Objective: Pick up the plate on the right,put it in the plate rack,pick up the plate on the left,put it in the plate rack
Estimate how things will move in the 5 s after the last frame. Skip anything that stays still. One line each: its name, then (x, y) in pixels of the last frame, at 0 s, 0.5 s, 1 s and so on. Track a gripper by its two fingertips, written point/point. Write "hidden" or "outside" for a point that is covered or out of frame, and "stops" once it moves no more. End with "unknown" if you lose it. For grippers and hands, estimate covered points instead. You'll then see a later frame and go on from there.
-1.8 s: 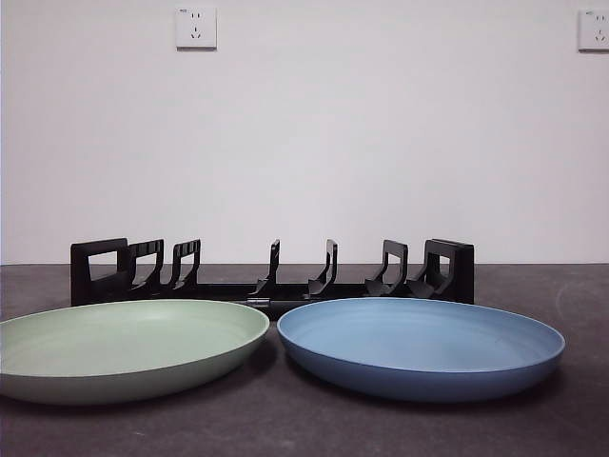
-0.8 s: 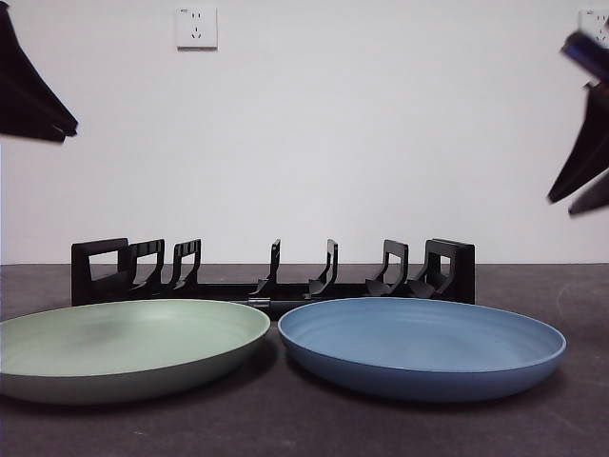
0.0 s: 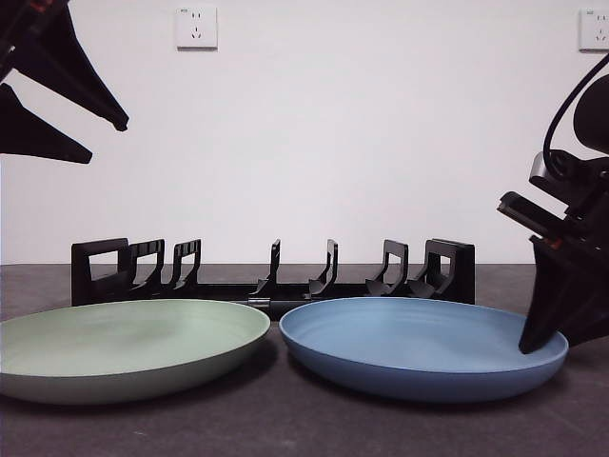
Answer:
blue plate: (423, 348) (427, 281) (407, 244) (391, 236) (369, 177) (304, 104) (185, 106) (167, 181) (168, 213) stops
left gripper: (125, 128)/(89, 158) (193, 99)/(192, 94) (272, 198)/(288, 168) (318, 269)/(326, 235) (352, 187)/(347, 164) (334, 69)/(319, 58) (196, 37)/(181, 35) (178, 124)/(163, 122) (174, 139)/(150, 153) (163, 49)/(130, 82) outside
right gripper: (523, 350)/(544, 354) (527, 273)/(546, 278) (513, 229)/(531, 237) (502, 211)/(521, 222) (513, 145)/(540, 158) (529, 77)/(565, 91) (538, 78)/(575, 91) (538, 78)/(575, 91) (495, 79)/(528, 100) (381, 144)/(411, 173) (272, 276)/(304, 298)

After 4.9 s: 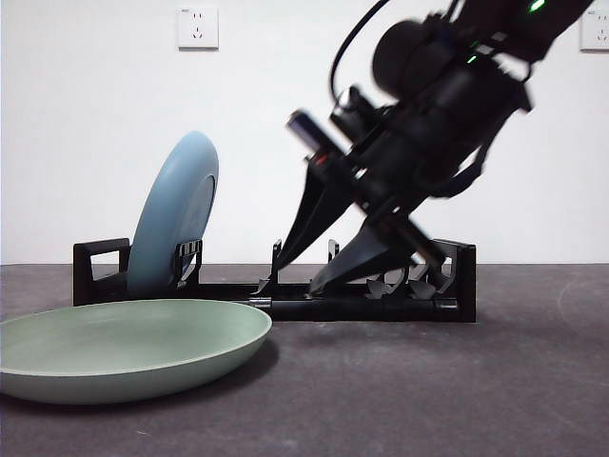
green plate: (122, 350) (120, 349) (173, 284) (285, 182) (298, 181) (325, 185) (357, 115) (333, 123) (319, 194) (311, 217) (324, 229)
left gripper: outside outside (118, 2)/(89, 7) (245, 129)/(263, 114) (288, 185)/(295, 161) (340, 190)/(338, 164) outside (338, 67)/(322, 68) (341, 129)/(325, 128) (342, 166)/(318, 170) (393, 48)/(349, 78)
right gripper: (275, 268)/(310, 292) (250, 328)/(265, 335) (310, 281)/(321, 287) (405, 174)/(419, 183) (416, 162)/(431, 172) (424, 127)/(455, 149) (493, 55)/(533, 72) (537, 19)/(573, 29) (539, 18)/(576, 28) (540, 19)/(577, 28) (562, 44)/(601, 51)

